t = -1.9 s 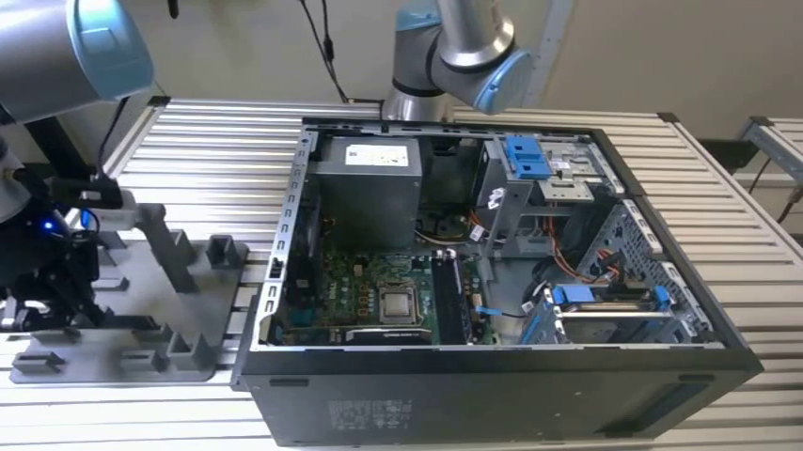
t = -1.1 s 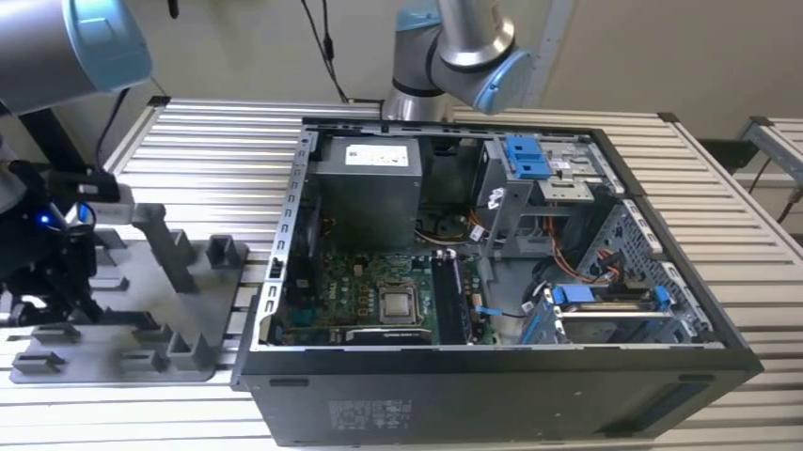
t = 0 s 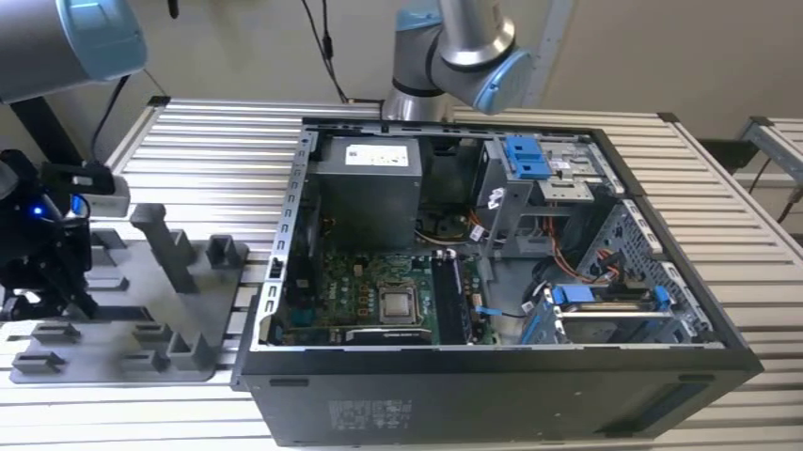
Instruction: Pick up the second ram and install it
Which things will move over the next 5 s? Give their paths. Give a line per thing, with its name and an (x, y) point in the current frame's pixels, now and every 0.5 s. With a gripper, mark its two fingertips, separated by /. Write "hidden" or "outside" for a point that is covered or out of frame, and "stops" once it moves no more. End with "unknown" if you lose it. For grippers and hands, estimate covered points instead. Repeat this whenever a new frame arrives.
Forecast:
RAM stick: (80, 314) (78, 312) (76, 309) (72, 305) (69, 302) (67, 300) (64, 297) (61, 293) (58, 289) (55, 286) (52, 283)
gripper: (87, 320)/(85, 324) (85, 318)/(83, 322) (83, 316)/(81, 320) (80, 313)/(78, 317) (77, 310)/(75, 314) (74, 307)/(72, 311) (71, 304)/(69, 308) (68, 301)/(66, 305) (65, 298)/(63, 302) (62, 295)/(60, 299) (59, 292)/(57, 296)

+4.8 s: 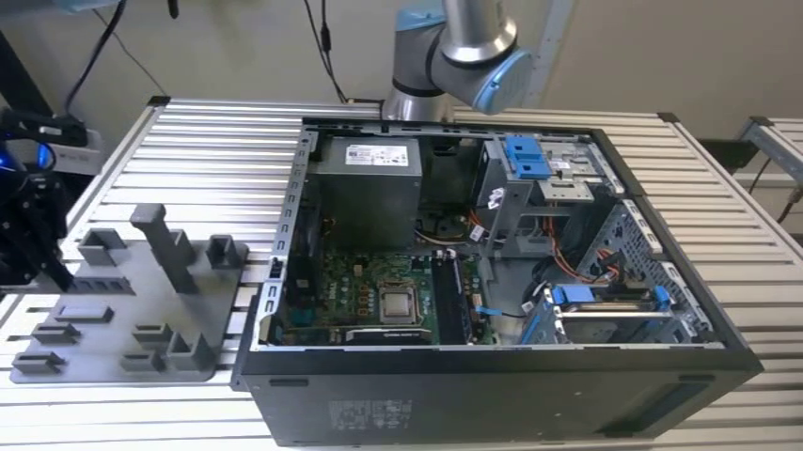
RAM stick: (53, 284) (50, 281) (47, 278) (45, 275) (41, 272) (38, 268) (34, 265) (30, 261) (27, 256) (24, 252) (21, 247)
gripper: (60, 293)/(58, 297) (57, 290)/(55, 294) (54, 287)/(52, 291) (51, 284)/(48, 287) (47, 280)/(45, 284) (43, 276)/(41, 280) (40, 273)/(38, 277) (37, 269)/(34, 273) (33, 265)/(30, 269) (28, 261)/(25, 265) (23, 256)/(20, 260)

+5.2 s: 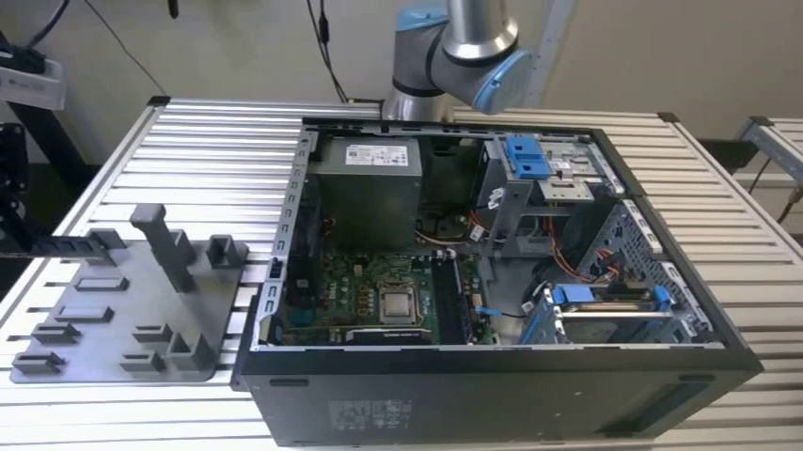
RAM stick: (19, 246) (15, 242) (11, 238) (8, 233) (3, 227) (0, 222) (0, 215) (0, 208) (0, 201) (0, 194) (0, 189)
gripper: (22, 254)/(18, 258) (17, 250)/(14, 254) (13, 246)/(10, 250) (8, 241)/(4, 245) (2, 236)/outside outside outside outside outside outside outside

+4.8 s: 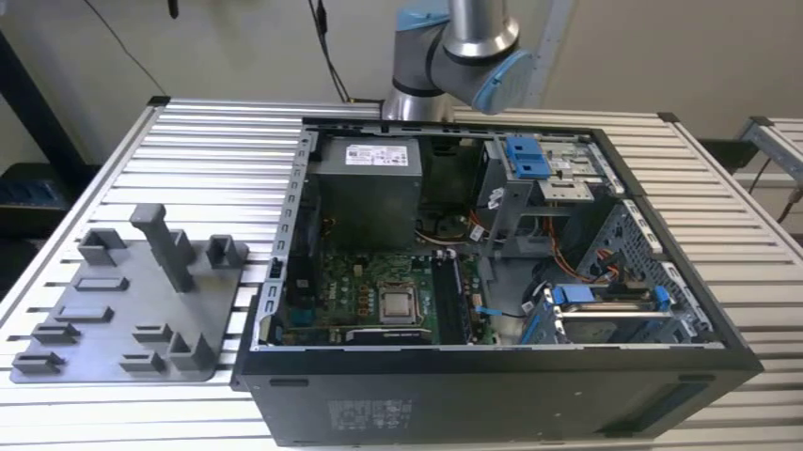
RAM stick: (0, 190) (0, 188) (0, 187) (0, 187) (0, 181) (0, 180) (0, 179) (0, 179) (0, 179) (6, 179) (16, 179)
gripper: outside outside outside outside outside outside outside outside outside (2, 190)/outside (17, 189)/(13, 193)

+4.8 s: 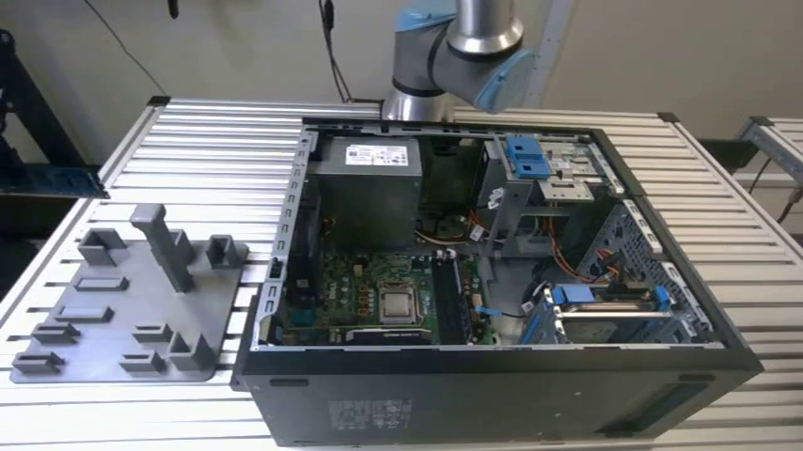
RAM stick: (10, 179) (24, 179) (38, 179) (52, 179) (68, 179) (84, 179) (100, 180) (115, 180) (129, 180) (146, 180) (164, 180)
gripper: (11, 189)/(7, 193) (26, 189)/(22, 193) (40, 189)/(36, 193) (54, 189)/(51, 193) (69, 188)/(66, 192) (85, 188)/(82, 192) (100, 188)/(97, 192) (115, 188)/(113, 191) (130, 187)/(128, 191) (146, 187)/(144, 191) (166, 187)/(164, 191)

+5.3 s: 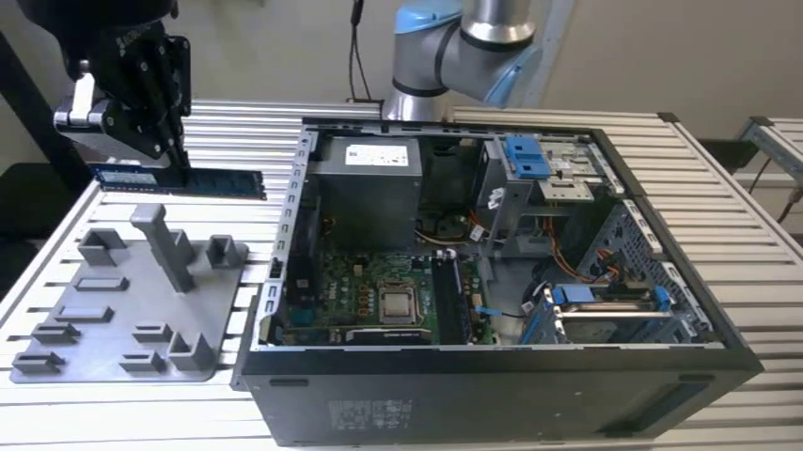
RAM stick: (177, 180) (198, 180) (219, 180) (241, 180) (263, 181) (284, 182) (305, 182) (326, 182) (347, 182) (368, 182) (384, 182)
gripper: (179, 186)/(177, 190) (201, 186)/(199, 190) (222, 186)/(221, 189) (244, 185)/(243, 189) (266, 185)/(264, 189) (287, 184)/(286, 188) (308, 184)/(307, 188) (329, 184)/(328, 187) (349, 183)/(349, 187) (370, 183)/(370, 187) (389, 183)/(389, 186)

